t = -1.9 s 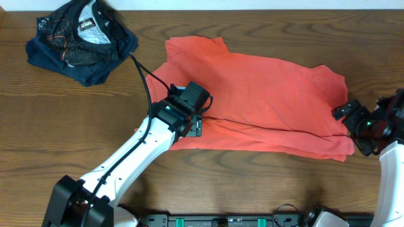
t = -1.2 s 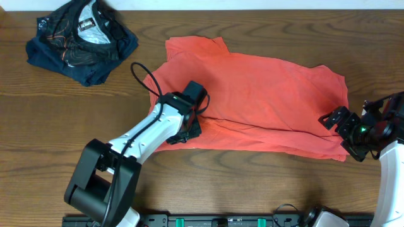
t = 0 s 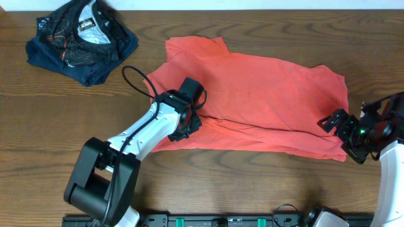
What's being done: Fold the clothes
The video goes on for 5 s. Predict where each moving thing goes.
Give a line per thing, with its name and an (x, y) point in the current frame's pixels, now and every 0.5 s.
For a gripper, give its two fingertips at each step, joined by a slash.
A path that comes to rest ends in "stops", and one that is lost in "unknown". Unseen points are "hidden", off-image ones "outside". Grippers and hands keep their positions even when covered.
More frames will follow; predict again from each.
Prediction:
robot's left gripper: (183, 132)/(191, 128) (186, 124)/(187, 124) (191, 106)/(192, 106) (160, 97)/(187, 89) (153, 118)/(181, 115) (152, 123)/(180, 120) (137, 126)/(164, 119) stops
robot's right gripper: (319, 122)/(341, 144) (319, 124)/(341, 145) (320, 124)/(343, 146) (318, 129)/(341, 151) (327, 141)/(345, 166) (332, 140)/(348, 164) (333, 140)/(346, 160) (334, 140)/(346, 158) (334, 143)/(343, 156) (334, 142)/(344, 155) (337, 139)/(346, 150)

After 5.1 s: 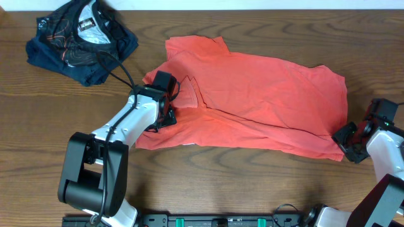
red t-shirt: (245, 102) (245, 102) (245, 102) (245, 101) (245, 101) (245, 101) (244, 101) (239, 102) (235, 103) (231, 105) (229, 110)
robot's left gripper: (135, 126)/(163, 120) (136, 124)/(164, 118) (141, 114)/(168, 106) (144, 104)/(170, 95) (119, 105)/(145, 93) (148, 97)/(154, 96) (178, 121)/(179, 121) (173, 129)/(173, 129) (156, 129)/(157, 129) (154, 131)/(154, 131) (150, 149)/(151, 148)
robot's right gripper: (337, 139)/(346, 150) (341, 145)/(341, 145) (345, 124)/(345, 124) (346, 119)/(346, 119) (348, 101)/(361, 120) (327, 111)/(329, 113) (307, 143)/(308, 144) (313, 149)/(313, 150) (316, 154)/(317, 154) (320, 158)/(320, 158) (325, 156)/(325, 156)

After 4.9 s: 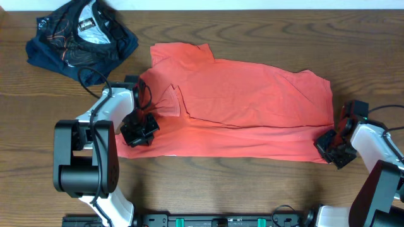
red t-shirt: (228, 109) (232, 113) (236, 115) (236, 115) (236, 115) (236, 115) (236, 115) (237, 116) (239, 118) stops
robot's left gripper: (149, 145)/(150, 145) (157, 156)/(157, 155) (169, 164)/(169, 164) (154, 150)/(155, 149) (142, 155)/(166, 144) (141, 153)/(168, 141) (141, 152)/(169, 140) (141, 152)/(169, 140) (142, 150)/(169, 138) (142, 96)/(171, 87) (136, 45)/(164, 38)
robot's right gripper: (323, 156)/(323, 156) (339, 153)/(339, 153) (361, 129)/(362, 132) (328, 141)/(328, 141) (325, 156)/(325, 157) (334, 161)/(334, 161) (323, 151)/(323, 151) (324, 157)/(324, 157) (344, 164)/(344, 164) (344, 114)/(362, 138) (309, 100)/(333, 117)

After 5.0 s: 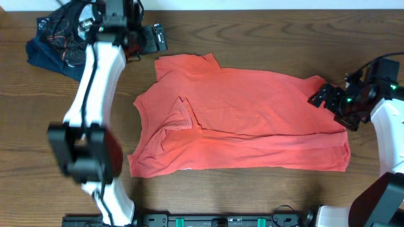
robot's left gripper: (136, 45)/(164, 38) (147, 61)/(170, 56) (152, 62)/(174, 57) (158, 60)/(172, 58) (162, 61)/(168, 60) (162, 61)/(168, 60) (162, 61)/(168, 60) (162, 61)/(168, 60) (162, 61)/(168, 60) (163, 53)/(165, 53) (159, 48)/(161, 48)
robot's right gripper: (309, 100)/(333, 117) (305, 102)/(329, 118) (305, 102)/(329, 118) (308, 99)/(331, 112) (333, 69)/(356, 82) (330, 72)/(347, 84) (331, 82)/(342, 91) (330, 81)/(341, 90) (333, 86)/(334, 87) (341, 79)/(341, 79) (345, 81)/(345, 81)

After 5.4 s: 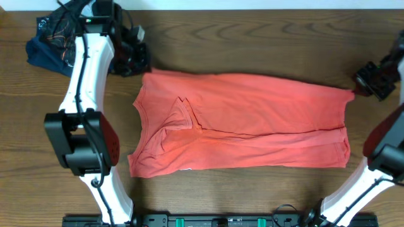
red t-shirt: (239, 122) (238, 131) (236, 139) (237, 141) (237, 143) (237, 143) (237, 143) (237, 143) (242, 143) (249, 143) (241, 143)
robot's left gripper: (147, 72)/(148, 72) (133, 98)/(135, 98) (134, 120)/(135, 120) (129, 143)/(131, 143) (117, 154)/(142, 148) (118, 138)/(142, 132) (110, 122)/(137, 114) (110, 124)/(137, 115) stops
robot's right gripper: (356, 93)/(356, 93) (354, 107)/(354, 107) (347, 127)/(347, 127) (347, 132)/(347, 132) (339, 118)/(357, 142) (350, 116)/(369, 143) (342, 116)/(363, 135) (324, 124)/(342, 139) (324, 137)/(324, 137) (346, 131)/(346, 131) (318, 120)/(318, 120)

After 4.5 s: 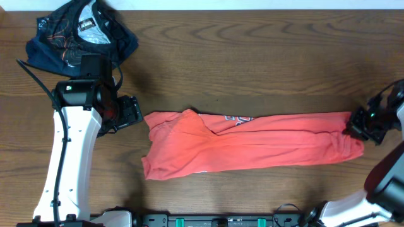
red t-shirt: (249, 143) (241, 143) (233, 143) (229, 143) stops
robot's right gripper: (346, 131)/(346, 131) (318, 120)/(318, 120) (306, 138)/(308, 138) (289, 138)/(300, 141) (269, 129)/(283, 134) (264, 122)/(285, 128) (274, 123)/(295, 128) (278, 132)/(278, 132) (273, 130)/(278, 132) (314, 118)/(340, 134) (292, 136)/(311, 147)

